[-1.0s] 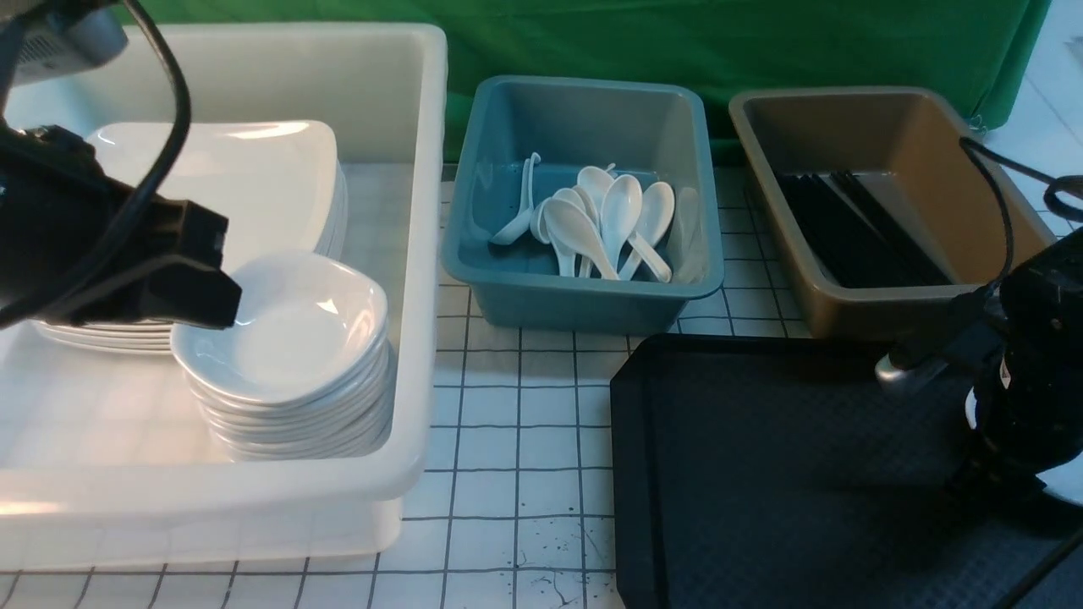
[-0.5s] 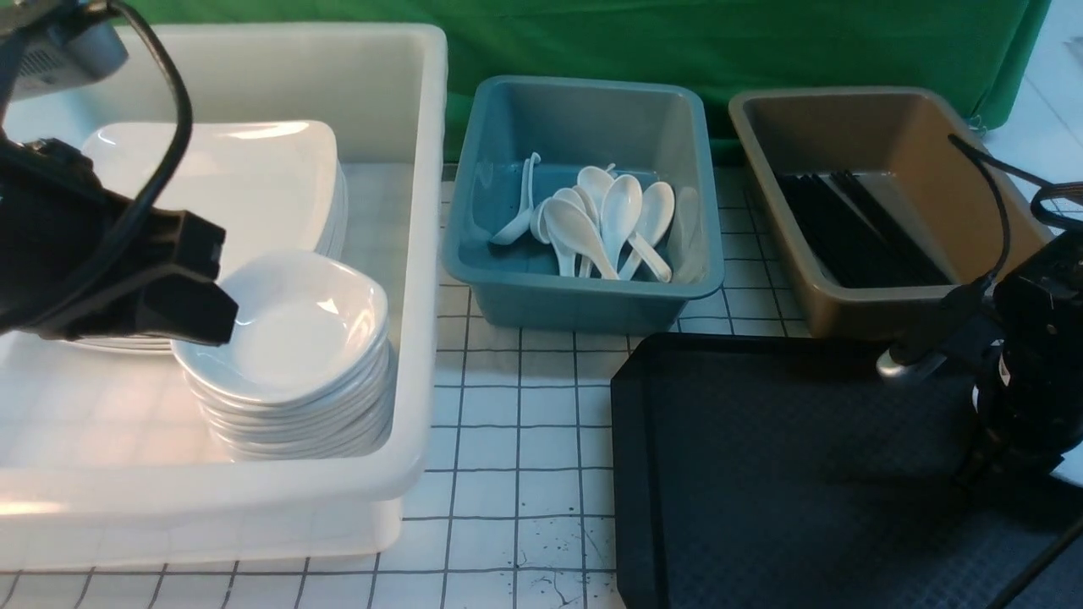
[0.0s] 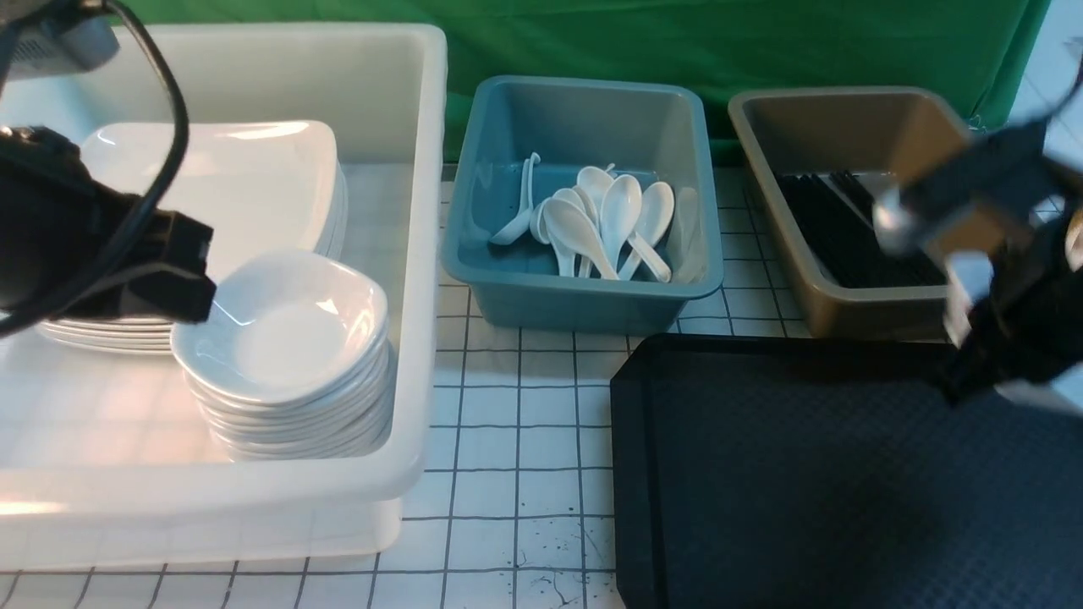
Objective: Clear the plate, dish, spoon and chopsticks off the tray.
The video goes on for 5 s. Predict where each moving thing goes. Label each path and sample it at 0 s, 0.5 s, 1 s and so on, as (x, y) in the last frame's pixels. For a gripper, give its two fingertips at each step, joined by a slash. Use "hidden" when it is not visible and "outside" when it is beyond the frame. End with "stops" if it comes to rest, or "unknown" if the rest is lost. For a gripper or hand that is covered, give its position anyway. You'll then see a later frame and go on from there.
small white dish: (1027, 332) (434, 329) (277, 326) stops
robot's left gripper: (194, 291)/(195, 291) (36, 206)/(37, 205) (34, 208)/(35, 208) (30, 201)/(31, 200) (81, 188)/(82, 188) (301, 299)/(302, 299) (306, 276)/(307, 276) (305, 268)/(306, 268) (308, 278)/(309, 278) (312, 293)/(314, 293) (309, 312)/(310, 312)
robot's right gripper: (986, 360)/(991, 357) (447, 318)/(448, 311) (289, 395)/(288, 384) (292, 385)/(296, 327) (707, 160)/(709, 156) outside (1055, 468)/(1055, 465) (1064, 466)/(1066, 455) (1043, 493)/(1051, 479) outside outside

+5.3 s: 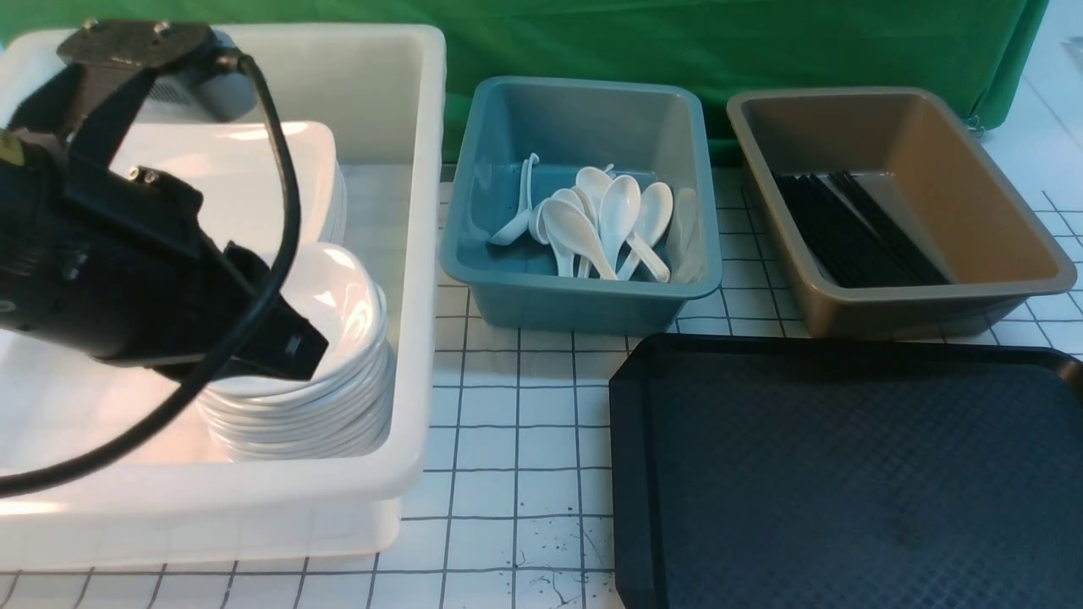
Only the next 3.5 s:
robot's left gripper: (303, 345)/(304, 346) (237, 334)/(238, 335) (119, 312)/(120, 312) (97, 341)/(99, 342) outside (12, 533)/(14, 533) outside outside

